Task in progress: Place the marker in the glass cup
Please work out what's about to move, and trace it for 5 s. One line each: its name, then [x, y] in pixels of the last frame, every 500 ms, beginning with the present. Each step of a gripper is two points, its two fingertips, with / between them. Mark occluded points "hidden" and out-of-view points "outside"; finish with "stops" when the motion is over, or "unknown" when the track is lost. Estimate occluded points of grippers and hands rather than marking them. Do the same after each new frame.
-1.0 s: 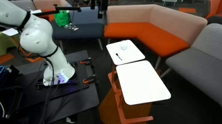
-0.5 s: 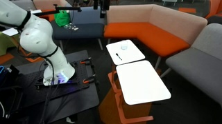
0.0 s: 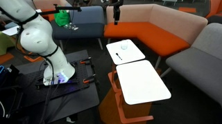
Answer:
black marker: [119, 56] [119, 56] [119, 56] [119, 56] [119, 56] [119, 56] [119, 56] [121, 55] [122, 54] [124, 51] [125, 45]
gripper: [116, 25]/[115, 18] [121, 37]/[124, 31] [123, 45]/[128, 41] [119, 50]/[126, 46] [115, 54]/[122, 52] [117, 56]/[124, 53] [118, 58]/[125, 56] [120, 59]/[123, 58] [122, 59]/[122, 58] [128, 53]/[128, 52] [131, 43]/[131, 42]

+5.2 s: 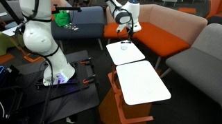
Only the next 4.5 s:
black marker: [126, 42] [126, 42] [128, 41] [130, 39] [129, 38] [126, 38] [124, 39] [124, 41] [124, 42] [124, 43]
gripper: [130, 43]/[131, 42] [130, 43]/[130, 42] [133, 42]/[133, 41] [134, 37]/[134, 37] [133, 36]/[132, 35] [129, 35]/[128, 34] [125, 36]/[124, 36] [126, 36]/[125, 36] [125, 39]/[124, 38] [126, 40]/[124, 39]

